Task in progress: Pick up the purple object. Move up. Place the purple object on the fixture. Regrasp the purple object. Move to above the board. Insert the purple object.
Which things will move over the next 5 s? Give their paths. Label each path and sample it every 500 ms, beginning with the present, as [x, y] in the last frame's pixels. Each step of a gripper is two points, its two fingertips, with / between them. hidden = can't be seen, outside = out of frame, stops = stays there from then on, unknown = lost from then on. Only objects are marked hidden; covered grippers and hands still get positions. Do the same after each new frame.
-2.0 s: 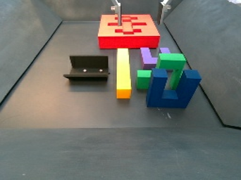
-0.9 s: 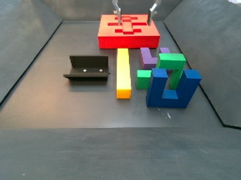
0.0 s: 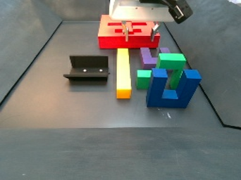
purple U-shaped block: [157, 58] [157, 58] [157, 58] [157, 58] [157, 58] [157, 58] [157, 57] [157, 57] [157, 56] [159, 48] [151, 40]
gripper: [126, 39]/[149, 40] [130, 47]/[152, 47] [131, 50]/[154, 50] [133, 53]/[155, 52] [135, 54]/[157, 53] [134, 54]/[156, 53] [139, 53]/[149, 53] [139, 53]/[149, 53] [138, 53]/[148, 53] [139, 43]/[149, 43] [133, 36]/[144, 36]

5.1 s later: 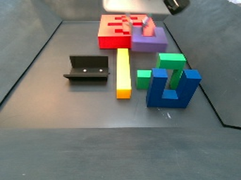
purple U-shaped block: [149, 39] [133, 24] [121, 12] [110, 16] [101, 18] [95, 23] [93, 34] [89, 44] [85, 49] [82, 55] [82, 58]
gripper: [130, 33]/[141, 34] [114, 16]/[125, 17] [102, 5]/[114, 6] [91, 3]/[104, 5] [83, 3]/[95, 5] [76, 8]/[89, 10] [72, 23]/[85, 23] [67, 31]/[81, 32] [65, 37]/[78, 38] [63, 43]/[76, 44] [67, 46]/[80, 47]

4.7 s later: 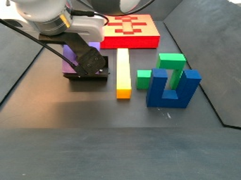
purple U-shaped block: [81, 57] [83, 58] [84, 58] stops
gripper: [63, 45]/[75, 46] [69, 46]/[82, 47] [67, 47]/[80, 47] [59, 45]/[87, 47] [50, 34]/[80, 36] [48, 28]/[78, 30] [48, 26]/[77, 28] [44, 24]/[74, 26] [46, 23]/[76, 24] [49, 29]/[79, 30] [57, 41]/[84, 41]

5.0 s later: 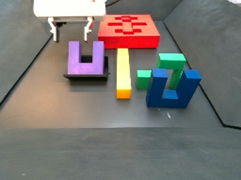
gripper: [57, 41]/[84, 41] [60, 49]/[87, 49] [61, 53]/[88, 52] [59, 52]/[86, 51] [58, 52]/[85, 52] [59, 53]/[86, 53] [66, 53]/[78, 53] [67, 53]/[79, 52] [66, 52]/[78, 52] [61, 43]/[74, 43] outside

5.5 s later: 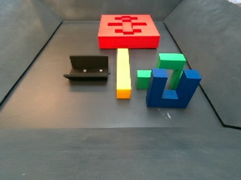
purple U-shaped block: hidden hidden hidden hidden hidden hidden [127, 0] [126, 2] [125, 5] [127, 7] [127, 7]
gripper: outside outside outside outside outside outside outside outside outside [113, 1]/[121, 2] [113, 2]/[122, 2]

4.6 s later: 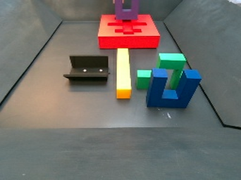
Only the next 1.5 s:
purple U-shaped block: [127, 7] [127, 7] [126, 9] [127, 12]
gripper: [113, 2]/[122, 2] [113, 2]/[122, 2] [113, 3]/[121, 4] [113, 7]/[122, 7]

